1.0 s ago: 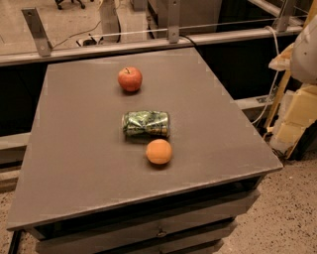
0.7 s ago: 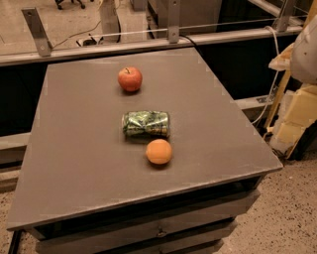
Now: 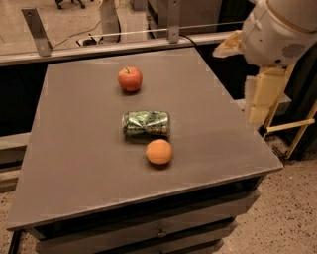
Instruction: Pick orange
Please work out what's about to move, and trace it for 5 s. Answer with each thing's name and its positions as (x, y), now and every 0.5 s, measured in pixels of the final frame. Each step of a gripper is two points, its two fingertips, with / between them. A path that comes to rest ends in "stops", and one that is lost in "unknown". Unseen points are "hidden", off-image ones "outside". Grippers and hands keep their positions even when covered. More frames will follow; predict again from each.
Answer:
orange: (159, 152) (159, 152) (159, 152) (159, 152) (159, 152) (159, 152) (159, 152) (159, 152) (159, 152) (156, 146) (155, 129)
robot gripper: (213, 55)/(252, 129) (201, 55)/(249, 128) (183, 66)/(239, 129) (154, 90)/(224, 137) (129, 112)/(211, 145) (114, 139)/(200, 152) (108, 156)/(192, 156) (109, 154)/(190, 152) (129, 158)/(181, 157) (140, 153)/(172, 151) (138, 136)/(171, 135)

